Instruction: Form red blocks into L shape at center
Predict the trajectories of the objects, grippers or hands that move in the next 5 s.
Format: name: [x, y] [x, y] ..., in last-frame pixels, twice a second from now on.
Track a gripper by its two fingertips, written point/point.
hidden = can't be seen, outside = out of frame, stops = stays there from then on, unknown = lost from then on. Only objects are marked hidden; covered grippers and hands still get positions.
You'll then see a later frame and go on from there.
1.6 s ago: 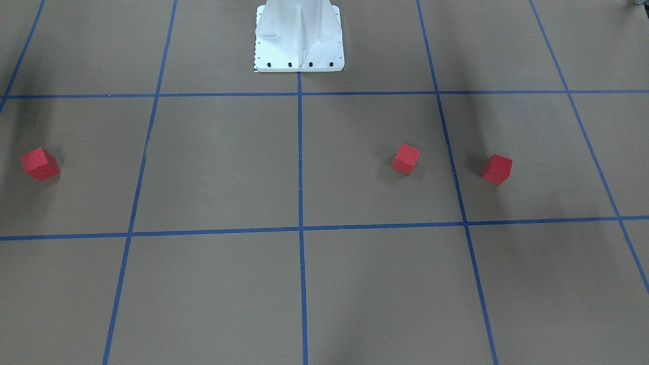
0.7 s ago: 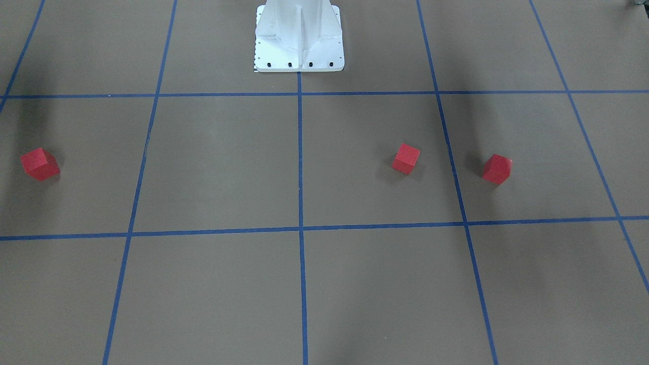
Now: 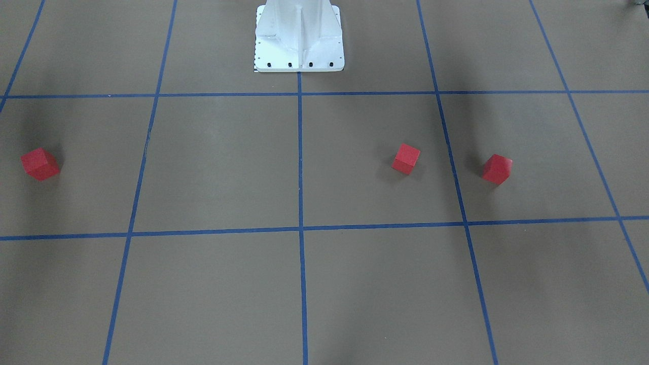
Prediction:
red cube: [41, 164] [41, 164] [41, 164] [41, 164] [41, 164] [41, 164] [42, 165] [66, 163] [146, 156] [226, 148] [273, 145]
robot's right gripper: outside outside outside [28, 160]/outside [47, 150]/[8, 163] [56, 152]/[18, 165] [58, 164]/[29, 174] [62, 166]/[40, 174] [124, 175]/[101, 180] [238, 157]/[216, 158] [295, 148]/[274, 148]

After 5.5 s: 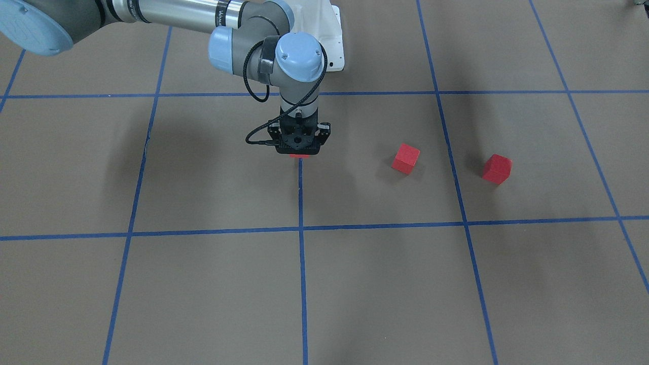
robot's left gripper: outside outside outside outside outside outside outside/[629, 154] [541, 180]/[506, 159] [456, 175]/[424, 158] [422, 171]/[390, 157] [418, 167]/[387, 154]
robot's right gripper: [310, 150]/[290, 149] [315, 156]/[295, 156] [314, 158]/[294, 157] [315, 158]/[290, 158] [319, 159]/[283, 159] [241, 181]/[197, 184] [66, 208]/[13, 219] outside outside stops

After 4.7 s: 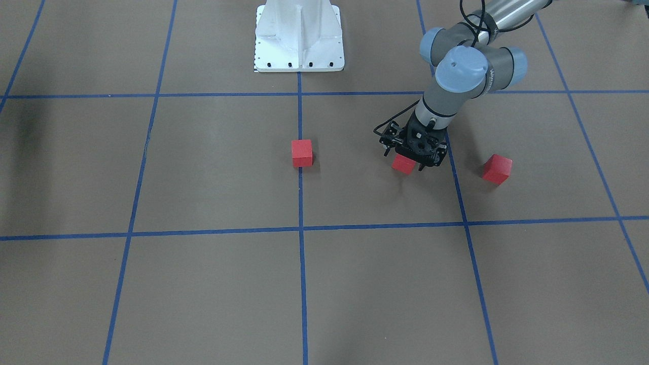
red cube: [406, 158] [404, 157] [401, 156] [378, 157] [340, 157] [301, 158] [294, 162] [290, 167] [286, 172] [289, 170] [293, 168]
robot's left gripper: [419, 169]/[387, 156] [417, 167]/[386, 154] [411, 165]/[391, 158] [392, 157]/[372, 151] [331, 165]/[309, 162] [307, 161]/[285, 161] [304, 167]/[283, 167] [299, 168]/[278, 168] [294, 178]/[273, 181] [305, 183]/[284, 186] [304, 173]/[283, 175]

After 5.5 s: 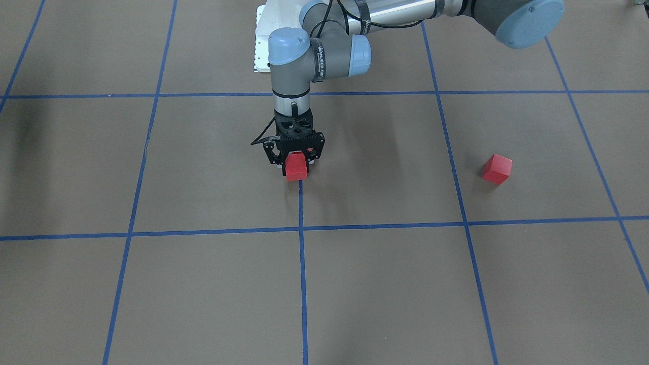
red cube: [296, 166] [300, 162] [305, 157] [305, 154] [304, 152] [303, 151] [302, 150] [301, 149] [301, 148] [301, 145] [300, 142]
robot's left gripper: [305, 173]/[285, 175] [310, 173]/[290, 176] [317, 166]/[297, 167] [314, 162]/[294, 163] [313, 161]/[293, 163] [311, 160]/[291, 161] [312, 161]/[292, 162] [312, 161]/[292, 162] [313, 160]/[291, 162] [314, 159]/[288, 161] [317, 146]/[281, 145]

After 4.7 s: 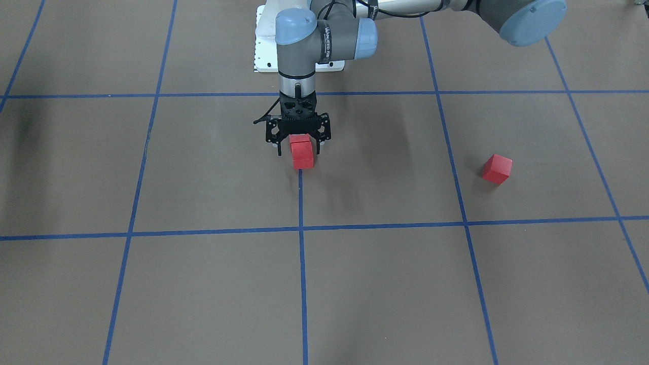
red cube: [497, 169] [497, 169] [497, 169] [497, 169] [497, 169] [497, 169] [497, 169] [497, 169] [489, 172] [472, 177] [449, 180]
robot's left gripper: [315, 155]/[282, 156] [331, 147]/[294, 144] [416, 164]/[378, 154] [505, 175]/[467, 160] [534, 170]/[498, 154] [528, 178]/[493, 166] [520, 176]/[486, 164] [510, 173]/[482, 162] [504, 172]/[485, 165] [482, 180]/[464, 171] [452, 189]/[436, 175]

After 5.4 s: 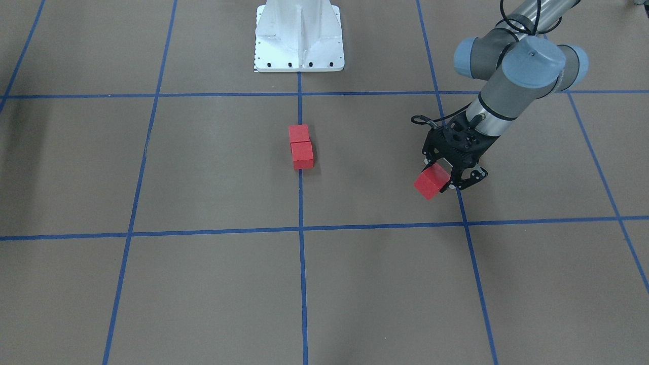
red cube: [432, 181] [426, 183] [415, 182] [373, 165] [344, 155] [329, 151] [326, 150] stops
robot's left gripper: [442, 191]/[426, 175] [441, 202]/[425, 186] [423, 195]/[416, 176] [379, 175]/[376, 156] [346, 165]/[343, 147] [335, 162]/[330, 144] [330, 160]/[326, 142] stops

